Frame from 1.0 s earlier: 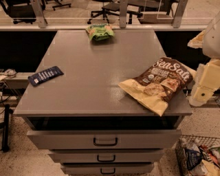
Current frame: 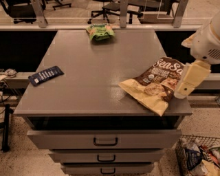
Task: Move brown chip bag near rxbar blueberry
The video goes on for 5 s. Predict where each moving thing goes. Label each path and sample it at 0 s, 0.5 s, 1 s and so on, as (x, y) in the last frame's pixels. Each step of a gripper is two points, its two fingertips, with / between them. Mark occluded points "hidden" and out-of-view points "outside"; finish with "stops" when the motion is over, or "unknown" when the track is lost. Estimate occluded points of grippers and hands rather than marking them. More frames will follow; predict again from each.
brown chip bag: (159, 84) (159, 84) (159, 84) (158, 83) (157, 81) (157, 78) (157, 69) (146, 64) (116, 66) (89, 67) (70, 66)
robot gripper: (179, 96)/(182, 44) (167, 88)/(179, 48) (162, 85)/(179, 58) (161, 80)/(173, 60) (160, 75)/(166, 62) (160, 69)/(163, 60) (160, 58)/(163, 51) (150, 52)/(153, 45) (123, 54)/(125, 46) (94, 55)/(96, 47) (75, 54)/(76, 47)

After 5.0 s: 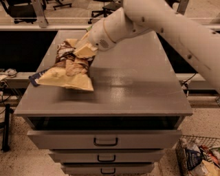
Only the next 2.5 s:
brown chip bag: (70, 66) (64, 68) (63, 68) (65, 70) (68, 74) (68, 74)
robot gripper: (75, 54)/(76, 47) (67, 56)/(69, 48) (68, 58)/(70, 47) (73, 61)/(75, 41) (82, 67)/(84, 25) (97, 53)/(102, 11)

